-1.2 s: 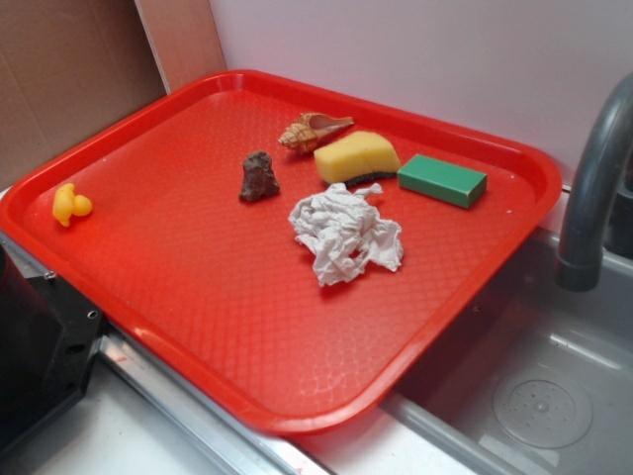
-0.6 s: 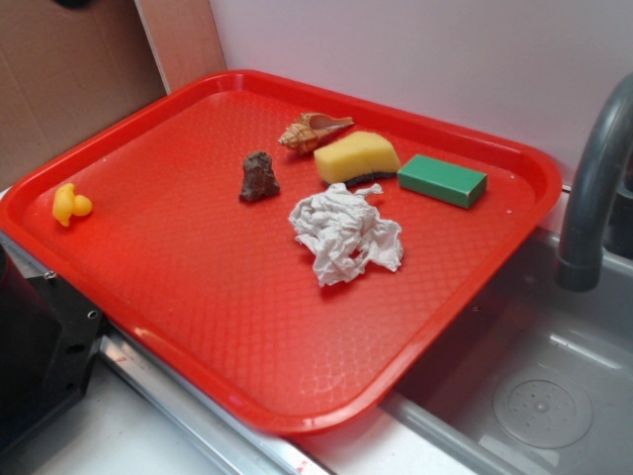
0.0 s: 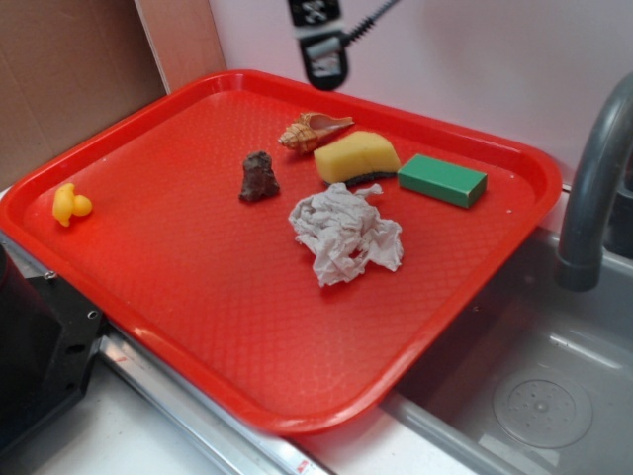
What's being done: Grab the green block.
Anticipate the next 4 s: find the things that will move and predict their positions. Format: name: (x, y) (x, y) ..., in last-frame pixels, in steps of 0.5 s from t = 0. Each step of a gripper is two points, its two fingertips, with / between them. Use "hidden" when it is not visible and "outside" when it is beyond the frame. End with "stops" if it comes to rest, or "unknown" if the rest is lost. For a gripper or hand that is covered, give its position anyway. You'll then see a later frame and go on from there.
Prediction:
green block: (442, 180) (442, 180) (442, 180) (442, 180) (442, 180) (441, 183) (439, 186) (350, 124) (144, 4)
yellow sponge: (357, 158) (357, 158) (357, 158) (357, 158) (357, 158) (357, 158) (357, 158) (339, 159) (320, 160)
robot's right gripper: (318, 45)/(326, 78) (387, 53)/(386, 95) (392, 69)/(390, 114) (426, 143)/(419, 191) (456, 153)/(447, 201) (444, 169)/(433, 217) (438, 172)/(432, 213) (380, 147)/(391, 183) (161, 12)/(194, 18)

